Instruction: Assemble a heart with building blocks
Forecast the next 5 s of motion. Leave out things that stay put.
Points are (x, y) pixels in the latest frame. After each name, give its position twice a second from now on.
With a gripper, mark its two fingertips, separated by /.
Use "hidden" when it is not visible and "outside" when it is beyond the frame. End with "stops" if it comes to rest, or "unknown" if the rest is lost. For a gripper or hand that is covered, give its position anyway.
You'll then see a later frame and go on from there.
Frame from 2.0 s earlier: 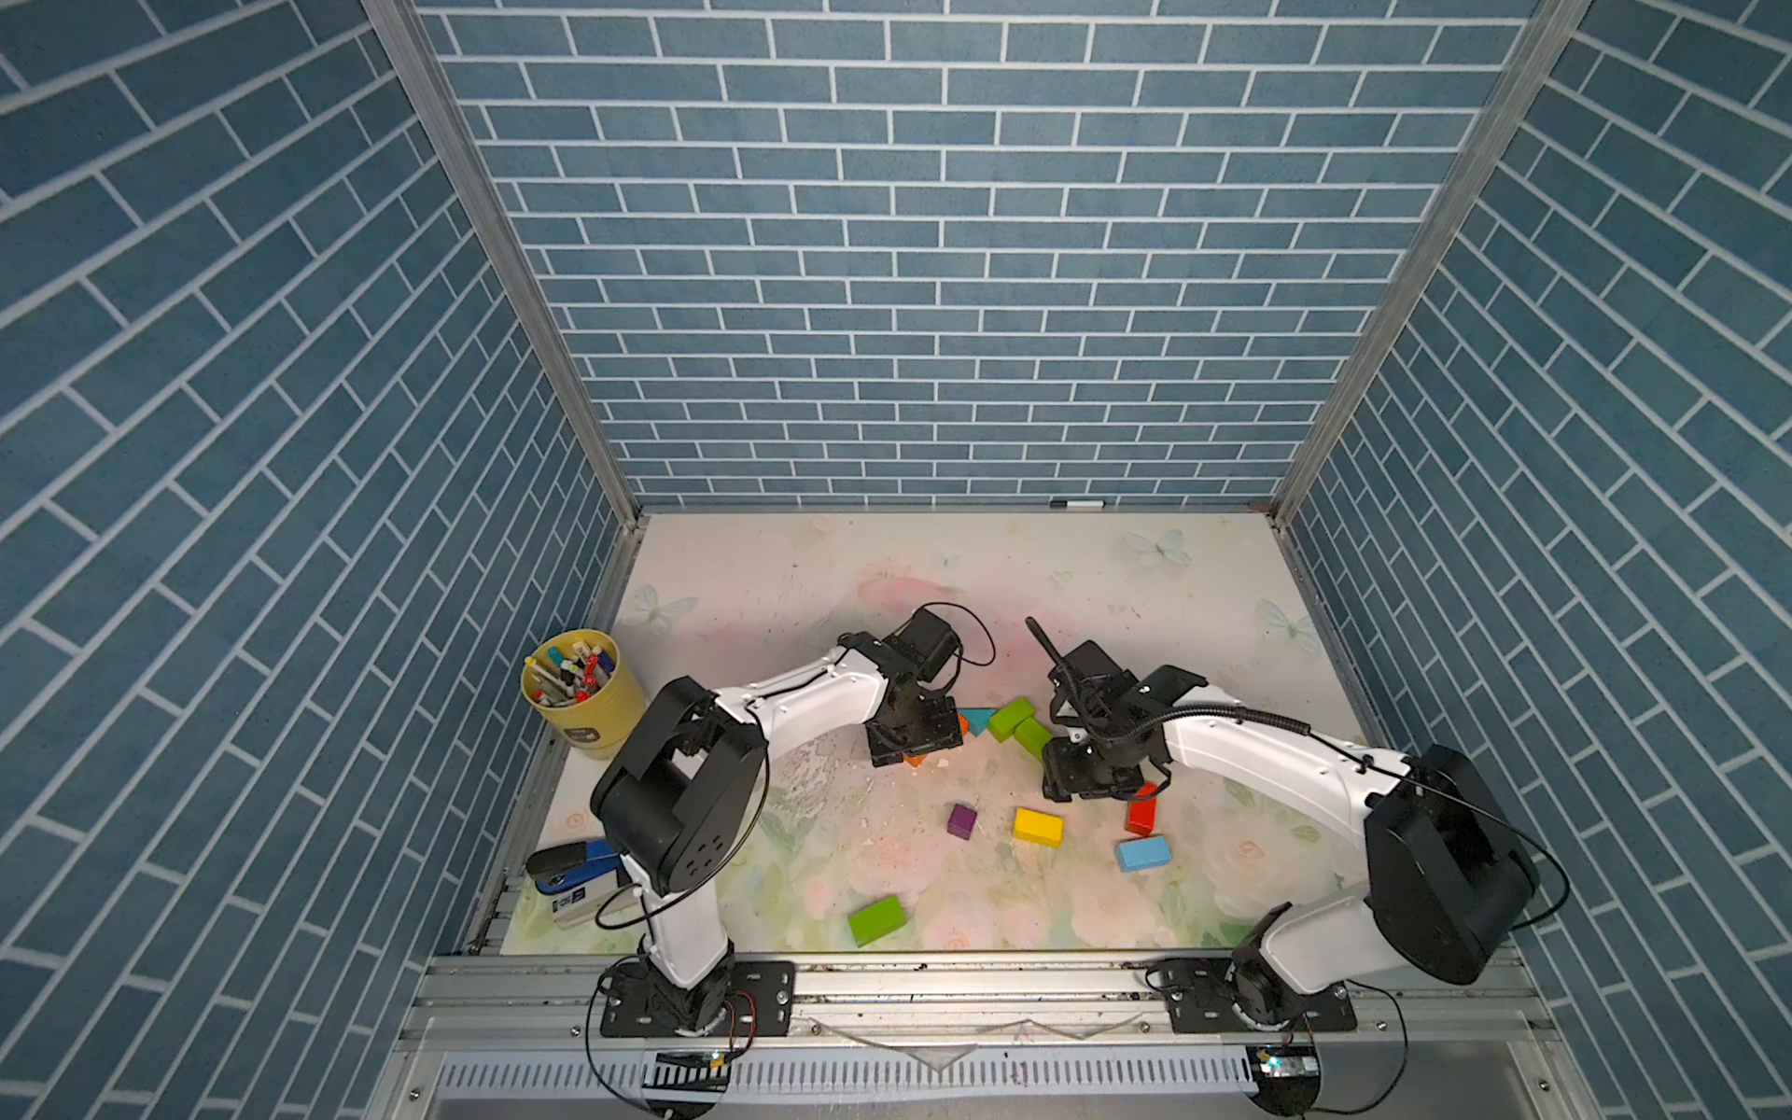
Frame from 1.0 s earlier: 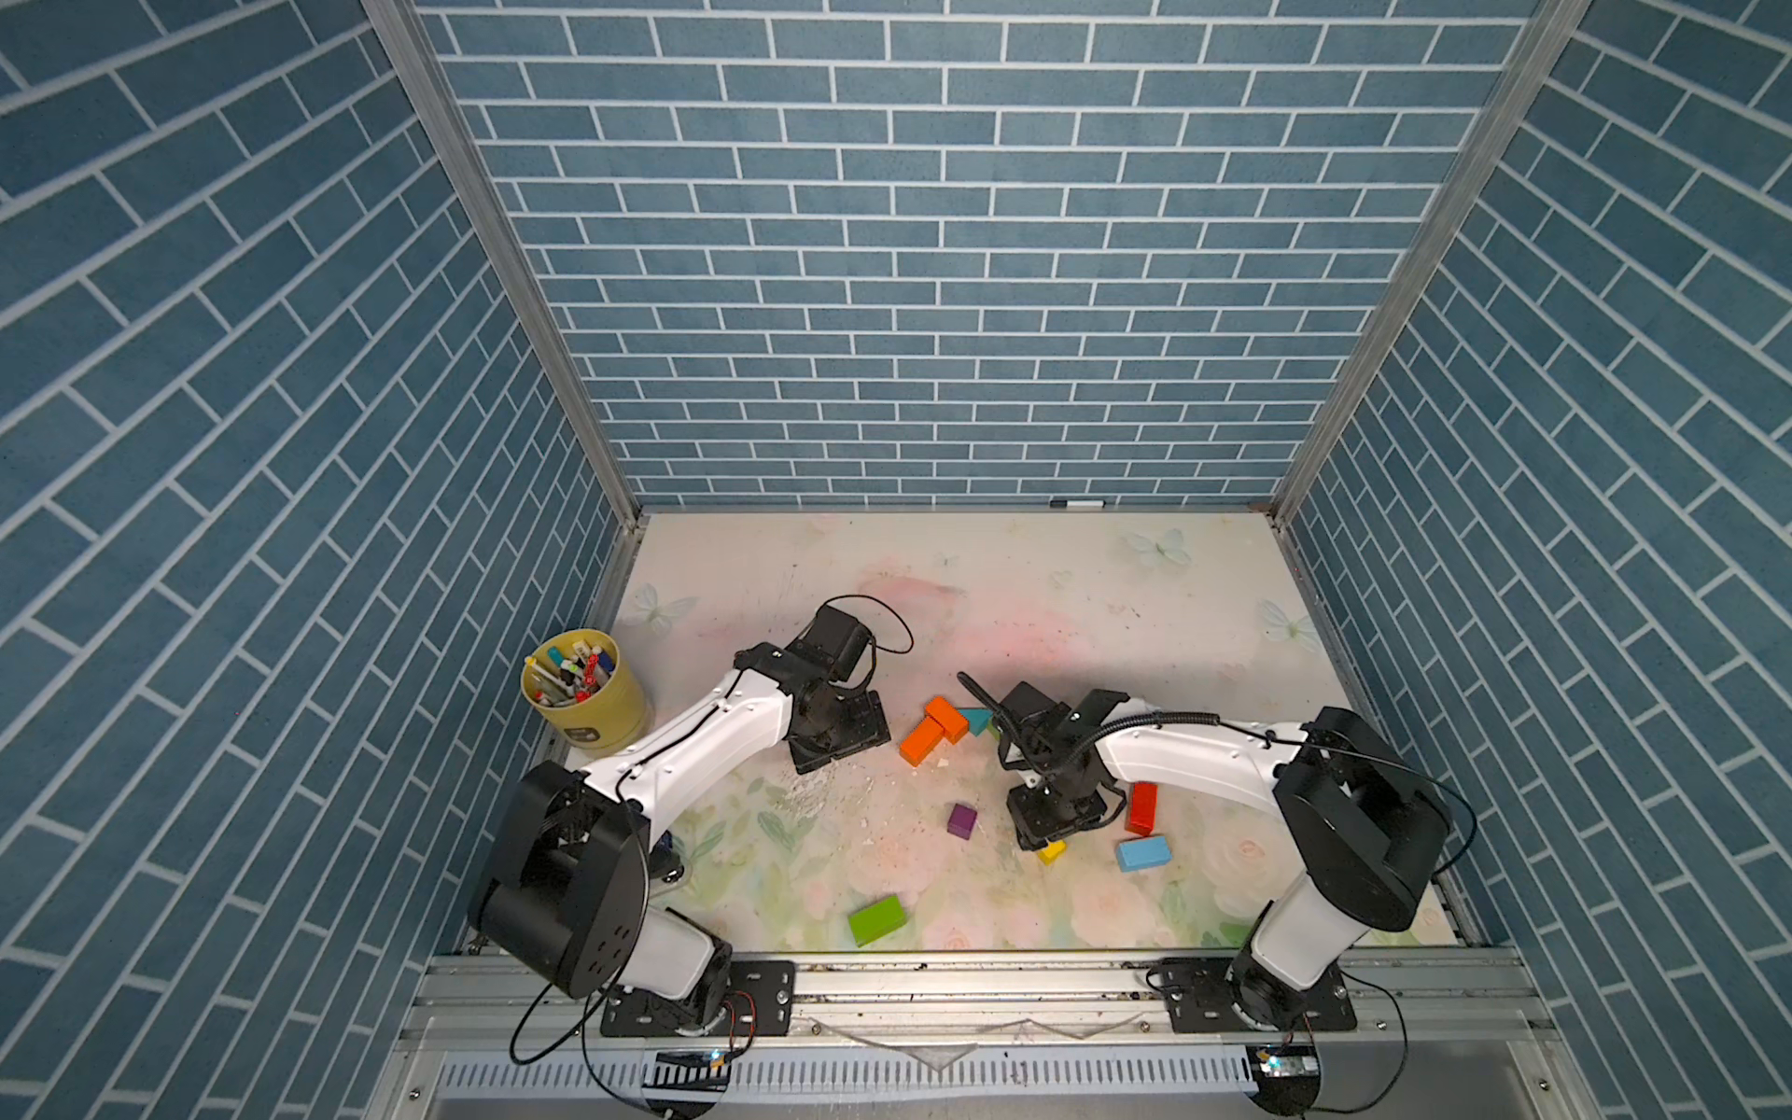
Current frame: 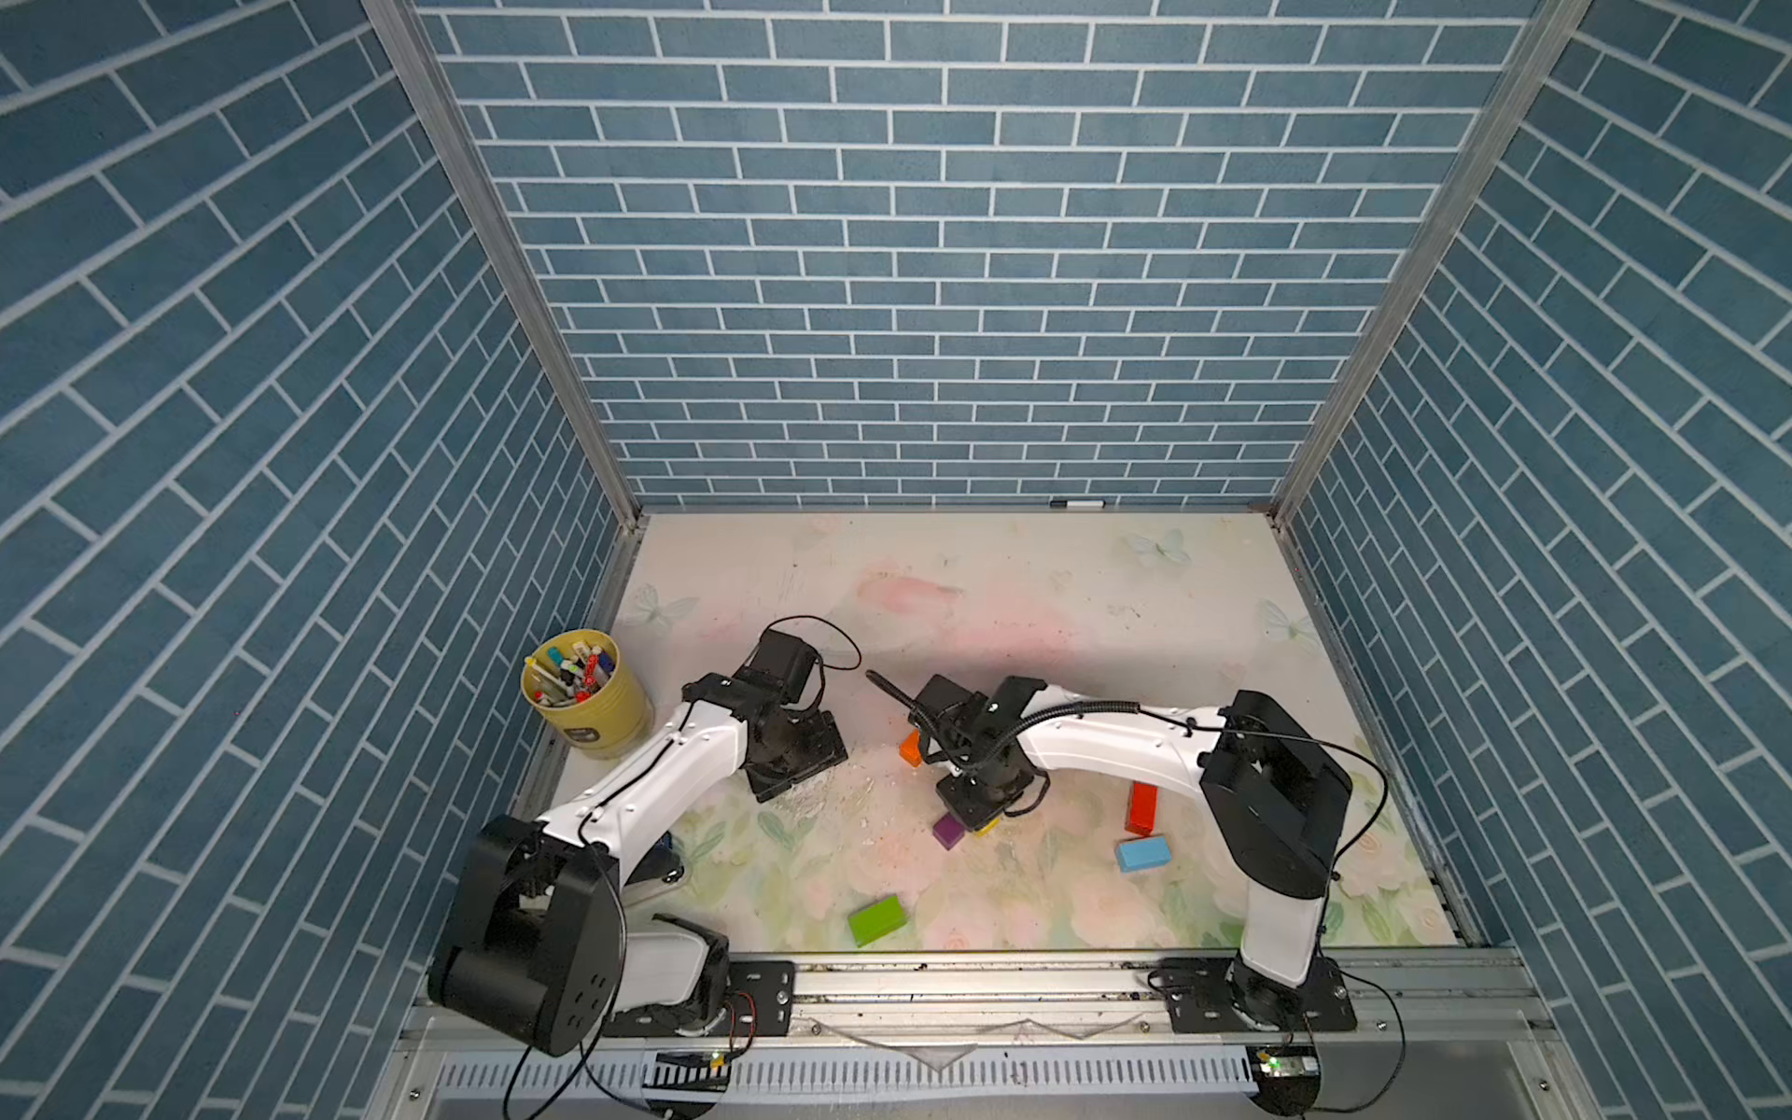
yellow rectangular block: (977, 815) (961, 807) (949, 815) (963, 781) (952, 777) (946, 775) (943, 773) (941, 773) (941, 773) (941, 773) hidden
robot's left gripper: (792, 781)/(840, 757) (787, 791)/(834, 766) (780, 796)/(827, 771) (784, 792)/(830, 767) (788, 791)/(833, 766) (789, 790)/(835, 764) (790, 788)/(836, 762) (791, 787)/(836, 762) (806, 755)/(858, 736) (1056, 744)/(1122, 778) (1093, 797)/(1151, 840)
robot's right gripper: (965, 818)/(981, 806) (957, 814)/(970, 801) (939, 824)/(953, 811) (952, 788)/(966, 776) (943, 788)/(956, 776) (939, 782)/(952, 769) (936, 785)/(949, 771) (932, 785)/(949, 768) (976, 716)/(1014, 696) (1211, 724)/(1261, 742) (1247, 751)/(1293, 780)

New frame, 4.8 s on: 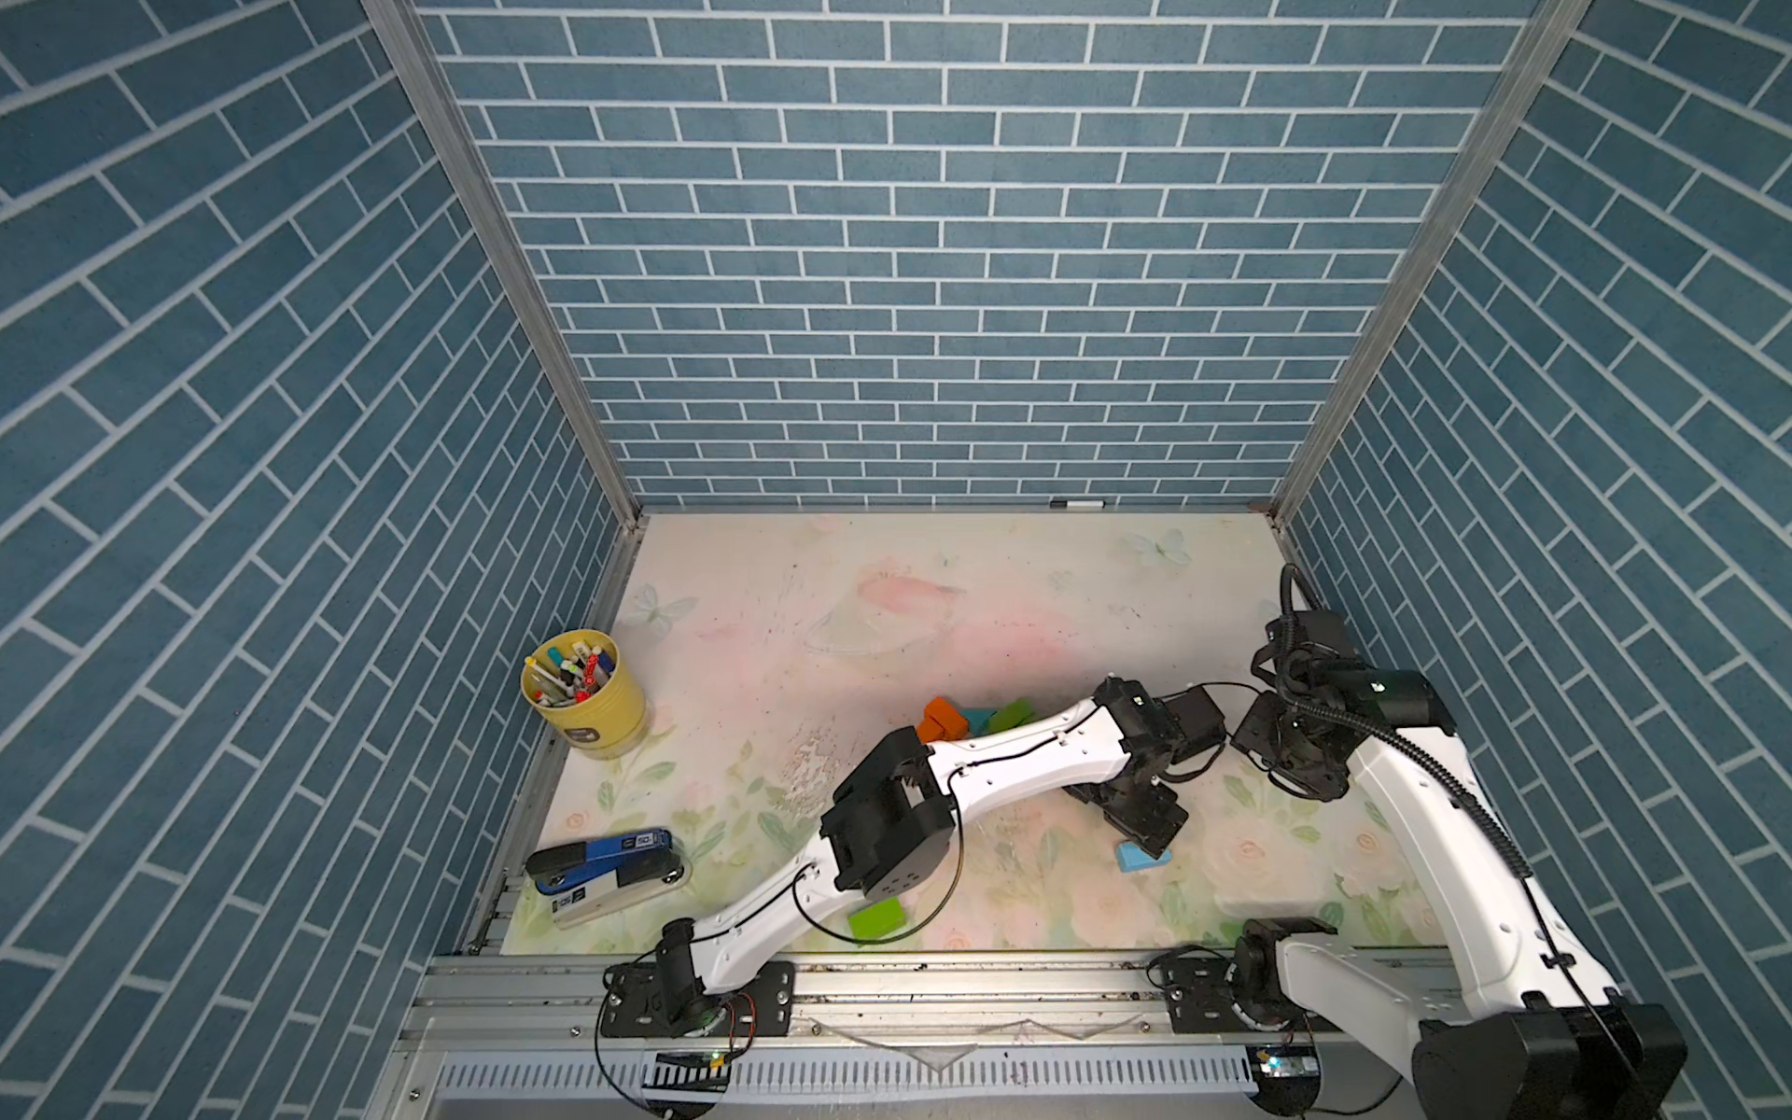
robot's left gripper: (1092, 798)/(1151, 843) (1104, 798)/(1159, 836) (1118, 803)/(1139, 818) (1045, 804)/(1064, 820) (1009, 795)/(1036, 815) (1023, 767)/(1042, 781) (1017, 767)/(1043, 787) (1008, 767)/(1044, 794) (962, 718)/(1013, 741) (868, 761)/(921, 772) (856, 780)/(911, 791)
robot's right gripper: (1250, 742)/(1299, 771) (1249, 759)/(1289, 785) (1252, 763)/(1277, 780) (1245, 757)/(1268, 773) (1241, 758)/(1264, 773) (1240, 758)/(1261, 772) (1233, 759)/(1254, 773) (1185, 765)/(1196, 773) (1127, 740)/(1158, 757) (1083, 726)/(1119, 736) (1065, 731)/(1101, 737)

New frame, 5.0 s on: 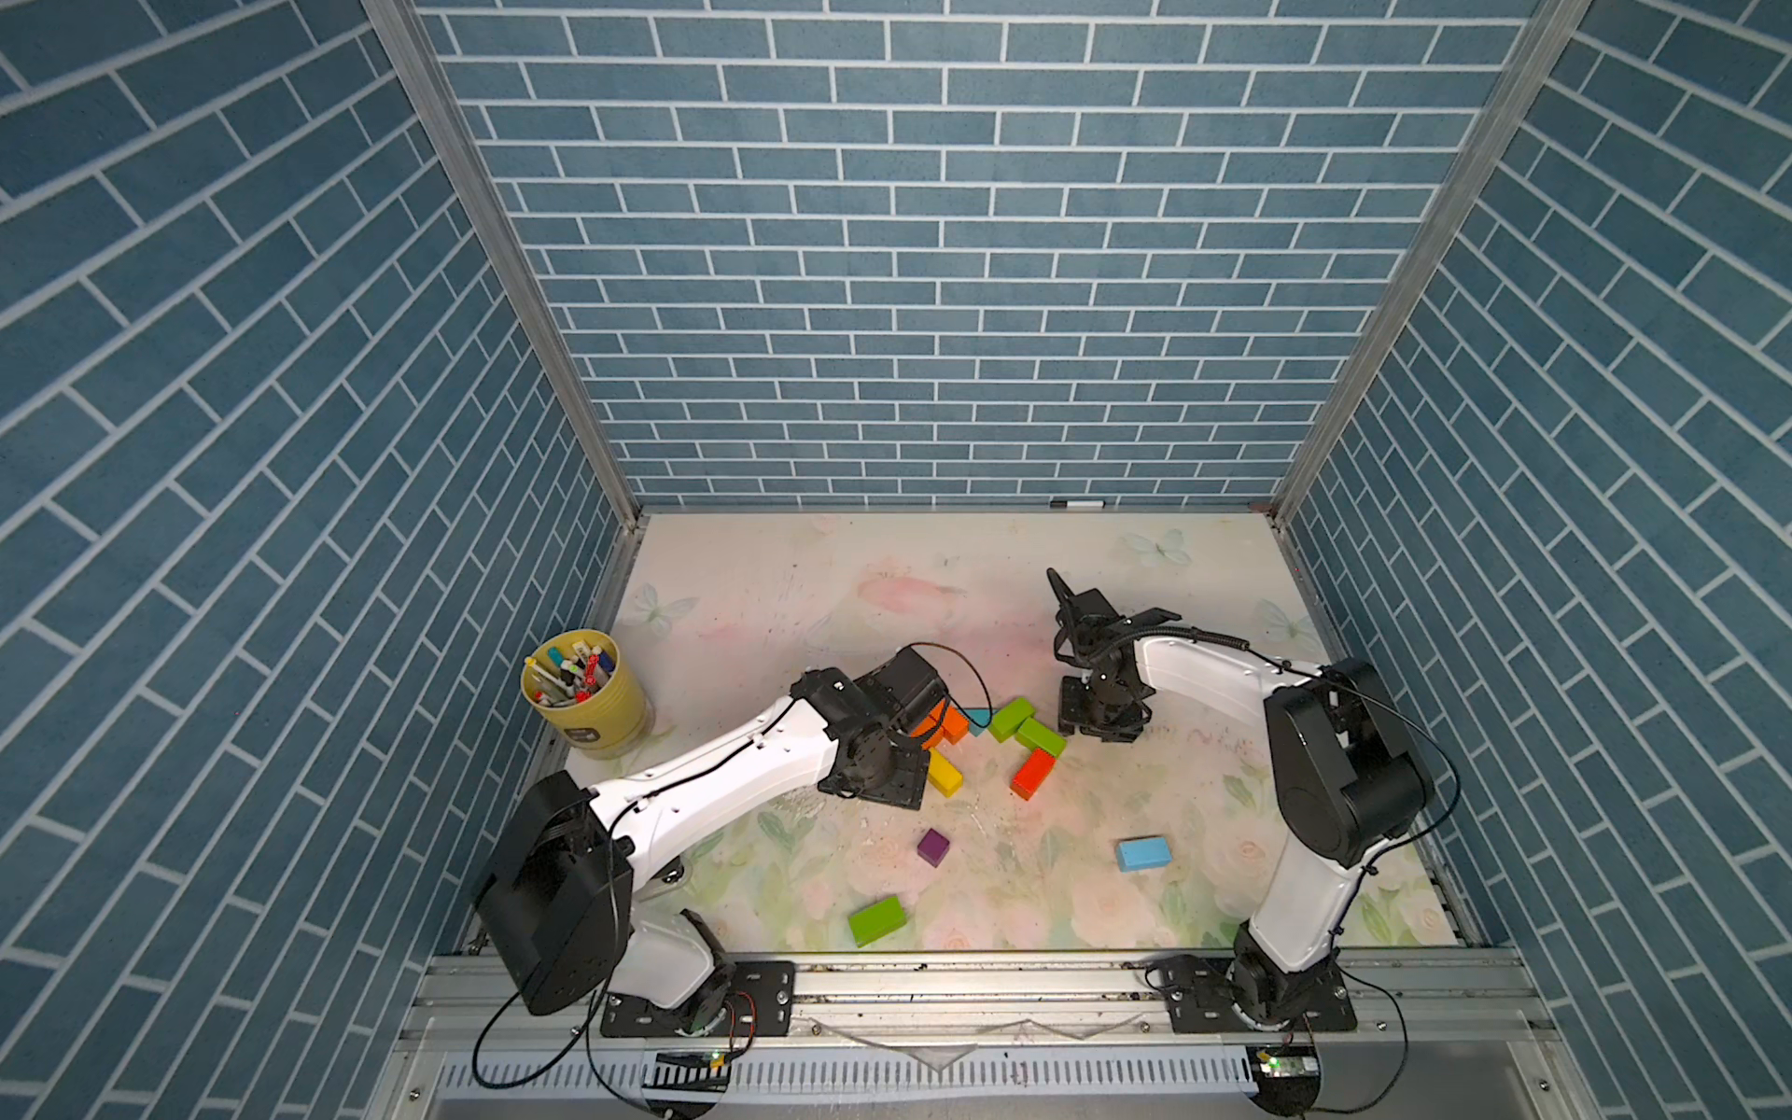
green rectangular block: (876, 918) (876, 918) (876, 918) (876, 918) (876, 918) (876, 904) (876, 848) (910, 819) (968, 833) (997, 834) (997, 818)
robot's left gripper: (856, 780)/(911, 791) (857, 783)/(913, 794) (855, 835)/(912, 859) (855, 889)/(908, 923) (861, 912)/(887, 931) (876, 892)/(896, 906) (867, 841)/(888, 849) (889, 817)/(910, 824) (971, 825)/(990, 838) (983, 820)/(1008, 842) (992, 809)/(1008, 823)
robot's right gripper: (1065, 731)/(1101, 737) (1059, 734)/(1095, 739) (1079, 716)/(1117, 721) (1103, 729)/(1142, 736) (1118, 732)/(1146, 738) (1132, 727)/(1155, 734) (1138, 799)/(1187, 812) (1140, 843)/(1187, 864) stops

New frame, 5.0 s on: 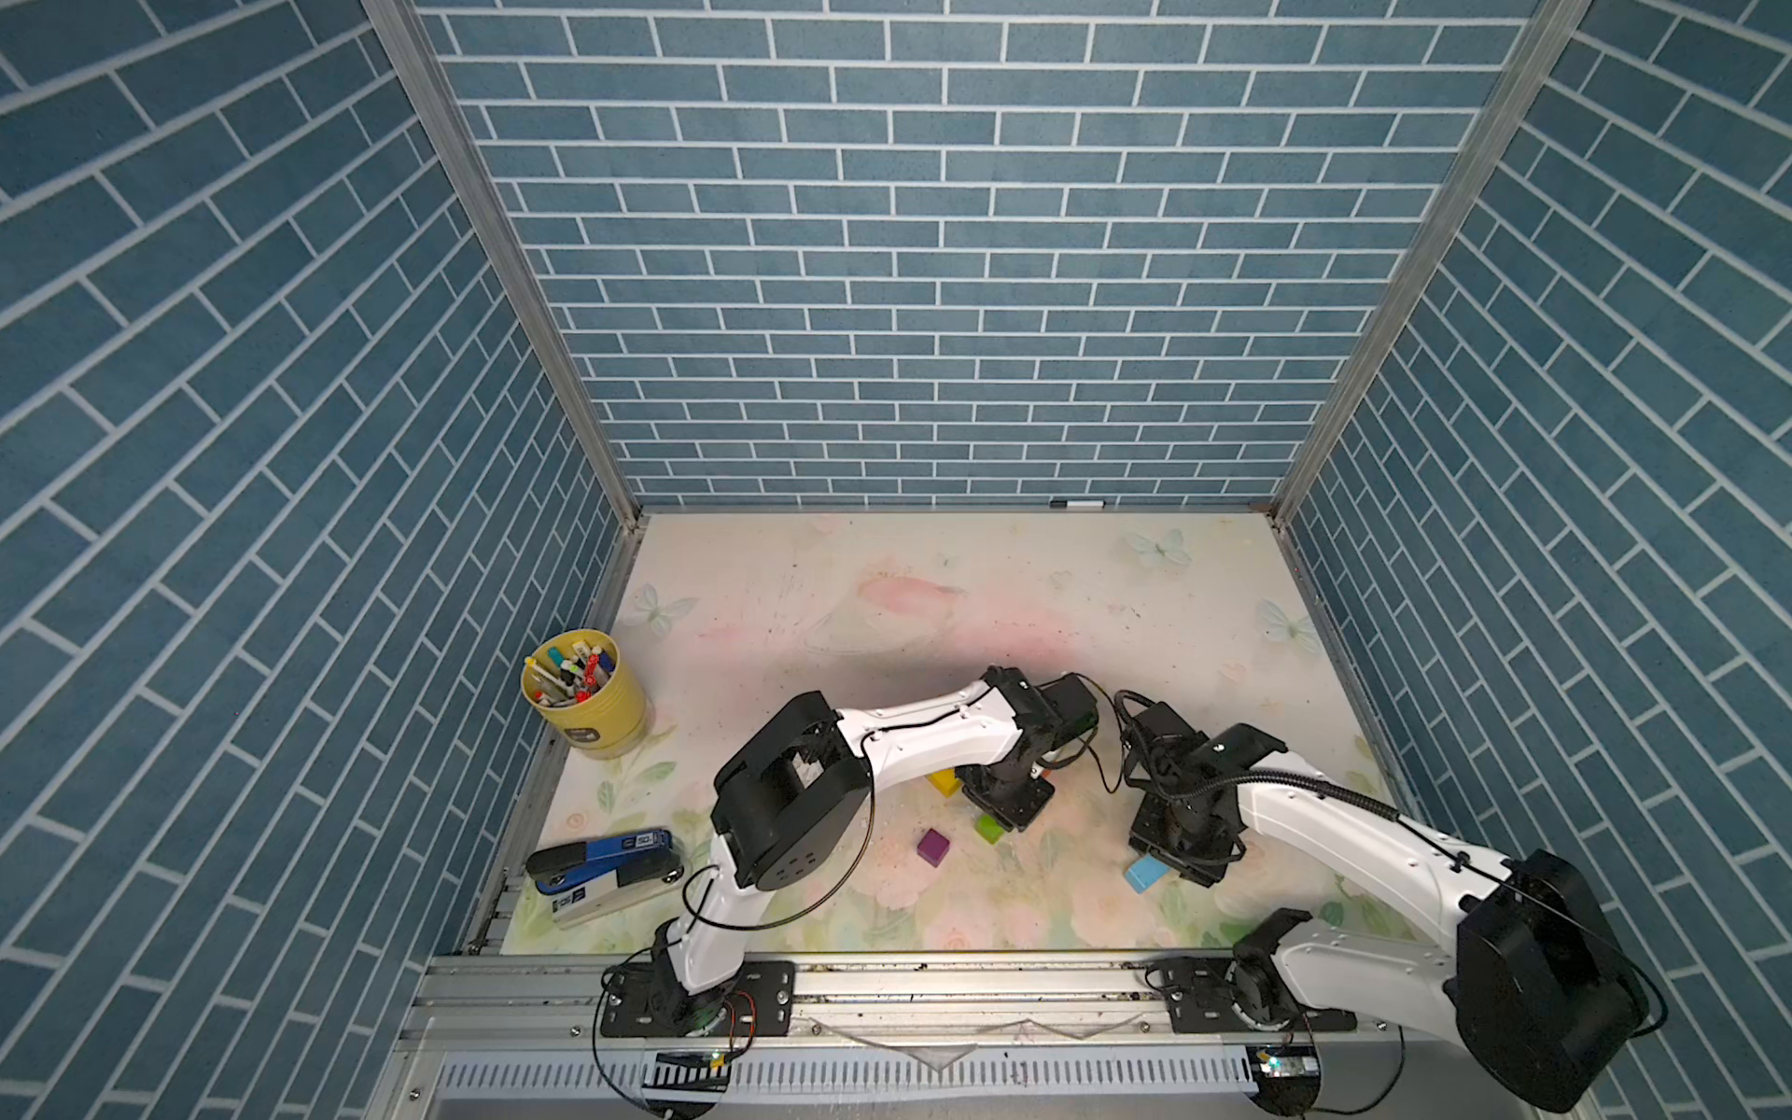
light blue rectangular block: (1151, 868) (1151, 868) (1151, 868) (1151, 868) (1151, 868) (1132, 859) (1085, 835) (1025, 825) (981, 818) stops
robot's left gripper: (992, 809)/(1008, 823) (992, 805)/(1009, 819) (996, 802)/(1013, 816) (996, 802)/(1013, 816) (989, 790)/(1016, 812) (978, 783)/(1015, 812) (890, 768)/(932, 781) (814, 776)/(856, 768) stops
robot's right gripper: (1143, 852)/(1180, 872) (1144, 852)/(1180, 872) (1145, 853)/(1181, 873) (1146, 854)/(1181, 873) (1146, 854)/(1181, 873) (1138, 859)/(1175, 876) (1125, 848)/(1143, 853) (983, 830)/(999, 819) (968, 810)/(983, 797) stops

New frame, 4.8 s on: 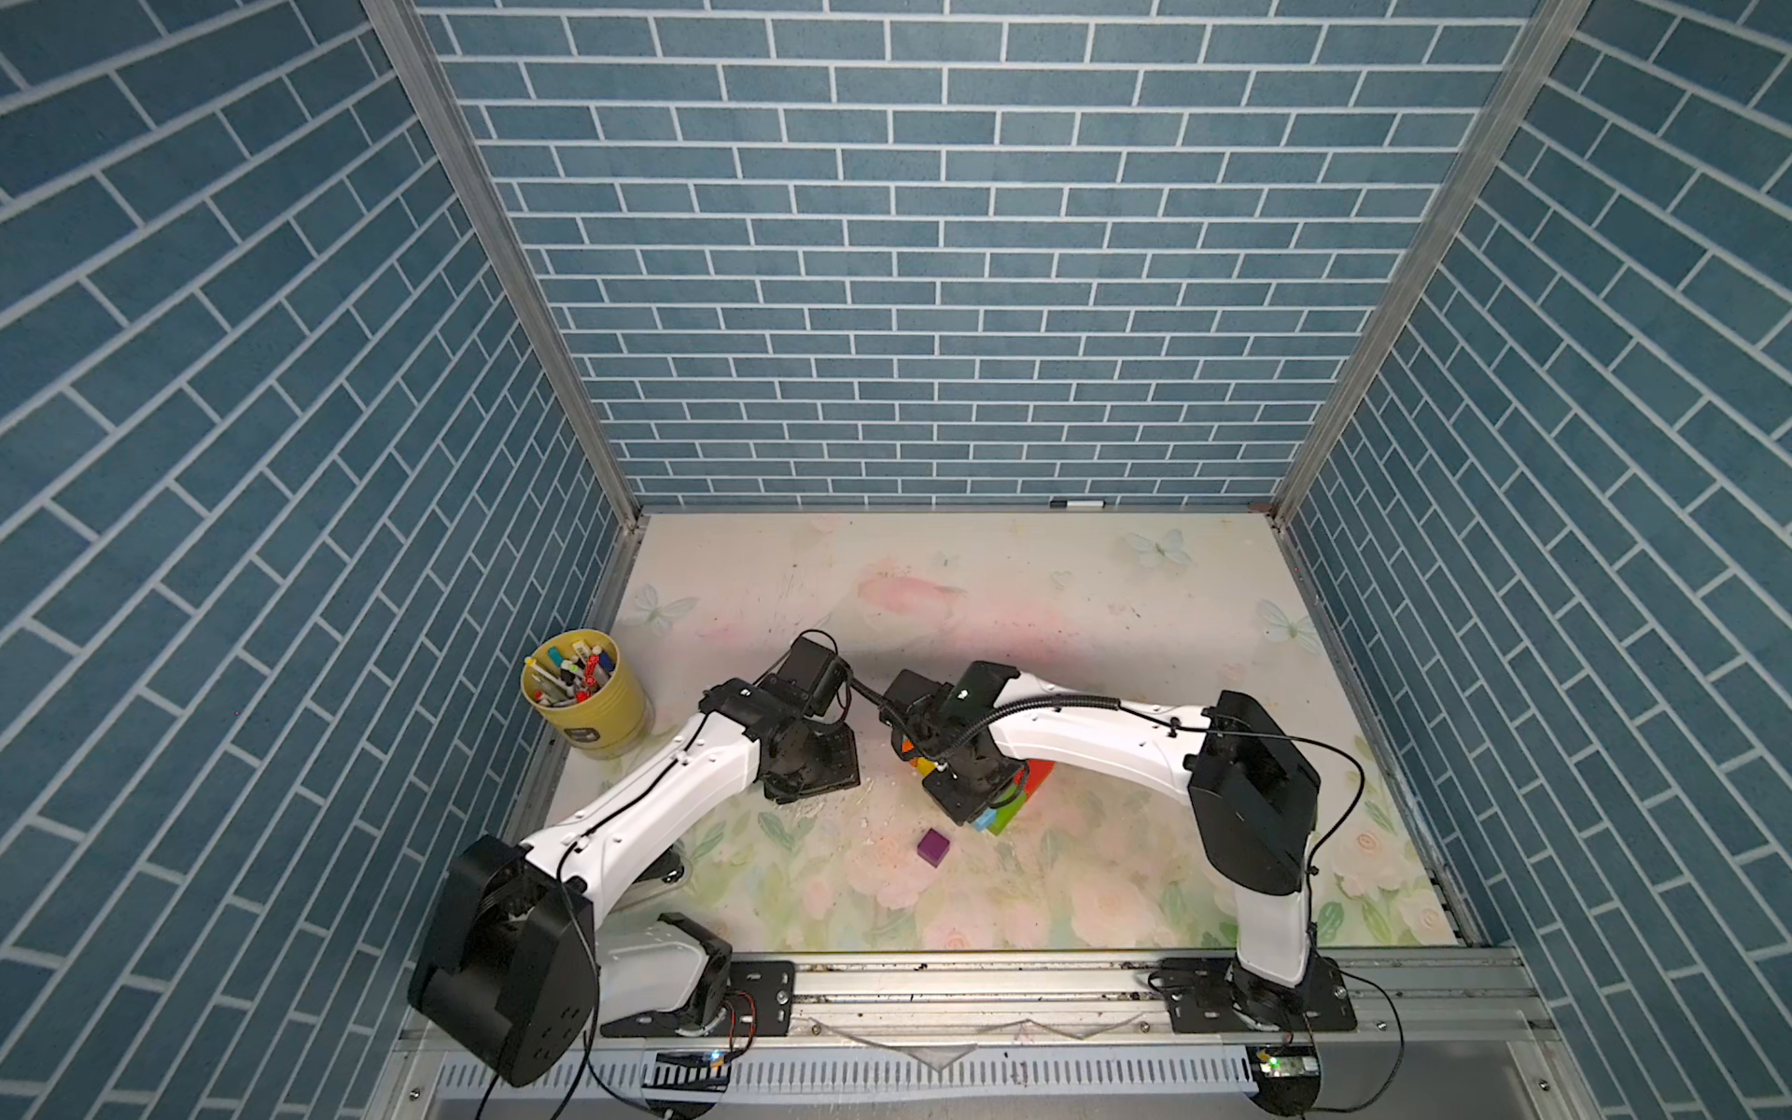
robot's right gripper: (963, 811)/(976, 797) (961, 811)/(974, 797) (955, 822)/(969, 807) (955, 826)/(969, 812) (953, 829)/(966, 815) (957, 821)/(971, 808) (960, 808)/(973, 795) (957, 813)/(976, 794) (953, 795)/(983, 769) (987, 821)/(1020, 795) (988, 828)/(1023, 800)

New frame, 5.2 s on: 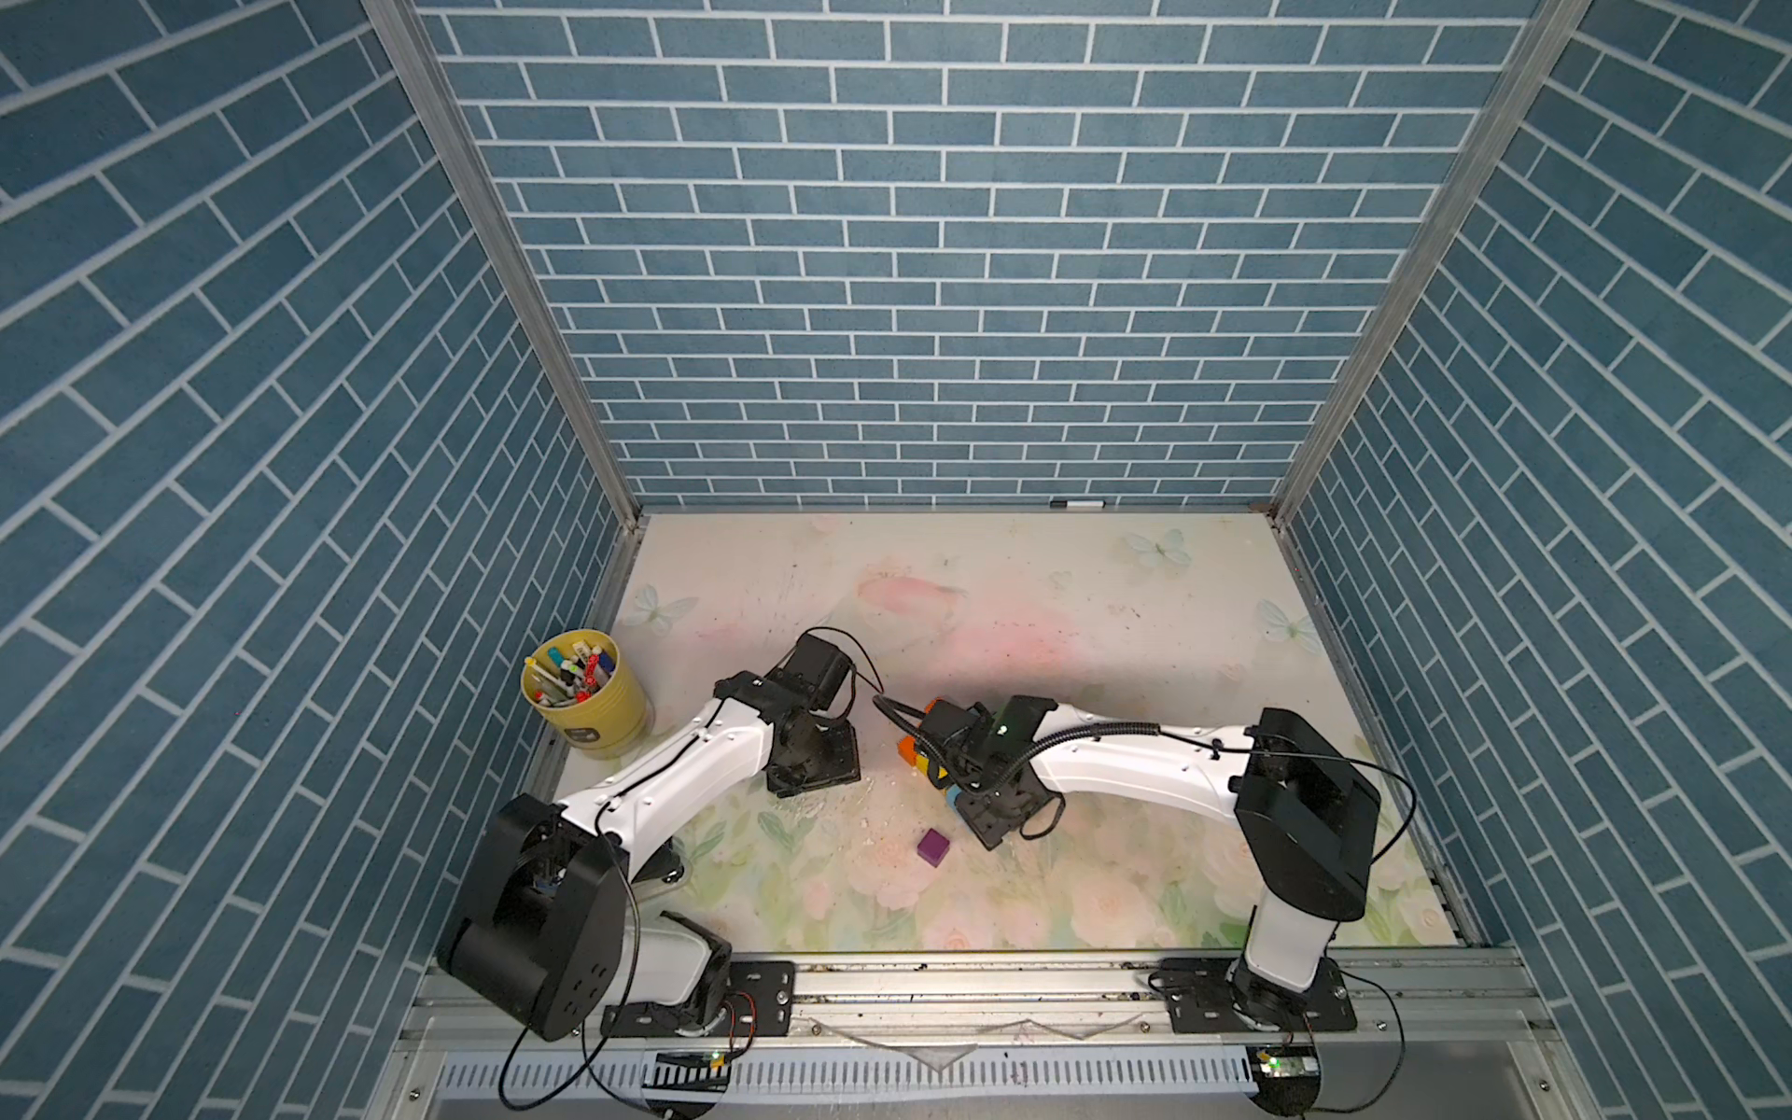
robot's right gripper: (984, 828)/(1019, 799) (982, 825)/(1017, 796) (996, 768)/(1040, 744) (1029, 719)/(1076, 709) (1033, 747)/(1082, 746) (1012, 755)/(1063, 758) (1005, 770)/(1056, 772) (1001, 770)/(1051, 772) (1014, 742)/(1066, 737) (1026, 722)/(1076, 716) (1012, 722)/(1060, 719)

